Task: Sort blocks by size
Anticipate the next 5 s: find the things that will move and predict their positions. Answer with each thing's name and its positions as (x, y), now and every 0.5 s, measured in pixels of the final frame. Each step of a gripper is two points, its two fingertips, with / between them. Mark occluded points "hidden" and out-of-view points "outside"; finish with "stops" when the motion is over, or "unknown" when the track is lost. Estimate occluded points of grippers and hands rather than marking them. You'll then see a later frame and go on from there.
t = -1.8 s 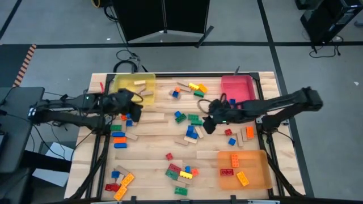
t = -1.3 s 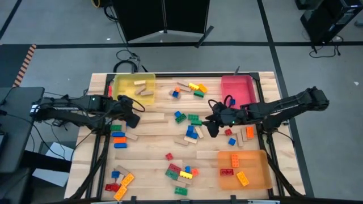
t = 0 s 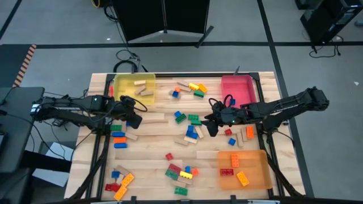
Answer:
robot's left gripper: (137, 116)/(137, 117) (135, 114)/(139, 117) (128, 115)/(133, 117) (125, 118)/(133, 121) (125, 120)/(132, 124) (128, 123)/(135, 128) (129, 126)/(133, 128) (141, 121)/(144, 123) (164, 107)/(166, 109) (179, 95)/(180, 97) (183, 99)/(184, 101)
robot's right gripper: (201, 122)/(205, 118) (201, 122)/(204, 118) (201, 120)/(204, 115) (199, 119)/(203, 114) (199, 117)/(203, 112) (199, 116)/(202, 112) (199, 116)/(202, 112) (199, 116)/(202, 112) (198, 120)/(201, 116) (200, 116)/(204, 112) (202, 113)/(205, 109)

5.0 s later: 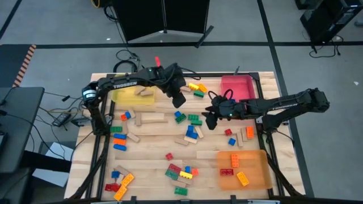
blue cube: hidden hidden (199, 96) (199, 95) (200, 94) (201, 92) (210, 87) hidden hidden hidden (231, 97)
robot's left gripper: (183, 99)/(184, 101) (196, 102)/(197, 103) (198, 97)/(199, 98) (200, 95)/(201, 95) (202, 93)/(203, 93) (203, 90)/(205, 90) (201, 79)/(202, 80) (188, 67)/(190, 70) (168, 70)/(170, 74) (153, 88)/(156, 91) (152, 101)/(154, 105)
robot's right gripper: (202, 113)/(205, 109) (197, 111)/(201, 103) (197, 104)/(202, 94) (195, 97)/(201, 85) (196, 94)/(199, 88) (197, 93)/(199, 88) (206, 88)/(210, 83) (215, 81)/(220, 78) (228, 88)/(233, 88) (228, 95)/(234, 95) (227, 93)/(237, 92)

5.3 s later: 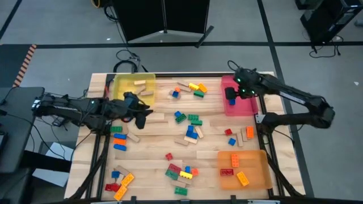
plain wooden block: (181, 142) (181, 142) (181, 142) (181, 142) (181, 142) (178, 139) hidden hidden hidden (140, 91) (140, 91)
robot's left gripper: (150, 107)/(153, 111) (163, 119)/(165, 124) (179, 131)/(180, 136) (182, 136)/(181, 145) (180, 137)/(179, 144) (174, 137)/(174, 141) (157, 104)/(159, 107) (141, 90)/(143, 93) (137, 87)/(141, 93) (137, 82)/(143, 88) (134, 95)/(140, 101)
robot's right gripper: (229, 97)/(238, 96) (227, 105)/(235, 104) (226, 109)/(234, 107) (226, 110)/(233, 108) (226, 110)/(233, 108) (226, 110)/(233, 107) (226, 110)/(233, 108) (224, 110)/(231, 108) (222, 111)/(229, 109) (219, 112)/(226, 110) (197, 120)/(201, 114)

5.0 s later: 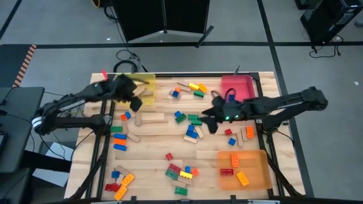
robot's left gripper: (134, 95)/(140, 101) (135, 108)/(140, 114) (135, 115)/(138, 122) (135, 118)/(138, 126) (135, 117)/(138, 125) (135, 117)/(138, 125) (135, 117)/(138, 125) (135, 117)/(138, 125) (137, 117)/(139, 125) (143, 117)/(144, 126) (147, 116)/(149, 124)
robot's right gripper: (197, 120)/(201, 114) (187, 142)/(190, 134) (173, 166)/(177, 158) (176, 171)/(180, 163) (179, 166)/(184, 159) (173, 169)/(179, 161) (177, 168)/(182, 159) (178, 164)/(181, 159) (186, 147)/(190, 143) (214, 166)/(219, 162) (241, 176)/(246, 173)

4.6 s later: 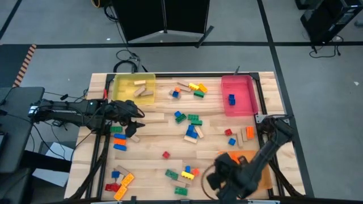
robot's left gripper: (143, 117)/(145, 126) (149, 115)/(150, 123) (149, 115)/(149, 124) (149, 114)/(149, 123) (151, 110)/(152, 120) (148, 110)/(148, 120) (139, 109)/(139, 119) (136, 111)/(135, 121) stops
robot's right gripper: (221, 170)/(226, 167) (243, 173)/(248, 170) (251, 170)/(255, 167) (250, 173)/(259, 166) (252, 151)/(261, 148) (223, 134)/(230, 132) (179, 100)/(184, 96) (172, 85)/(177, 81) (172, 92)/(179, 86) (180, 96)/(187, 88) (194, 97)/(202, 91)

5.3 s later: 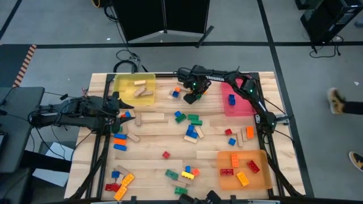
long green brick: (197, 95) (196, 97) (197, 101) hidden hidden hidden hidden (248, 169) stops
robot's left gripper: (135, 109)/(135, 118) (135, 109)/(135, 119) (136, 110)/(135, 120) (136, 109)/(136, 119) (136, 108)/(136, 118) (136, 108)/(136, 118) (136, 106)/(136, 116) (142, 110)/(143, 118) (147, 105)/(149, 113) (163, 109)/(167, 116) (173, 107)/(176, 117)
robot's right gripper: (195, 101)/(201, 95) (191, 101)/(197, 96) (195, 105)/(199, 102) (203, 115)/(207, 112) (238, 149)/(244, 147) (242, 169)/(247, 167) (245, 173)/(252, 168) (241, 165)/(247, 162) (229, 132)/(233, 129) (221, 127)/(224, 125) (218, 131)/(220, 129)

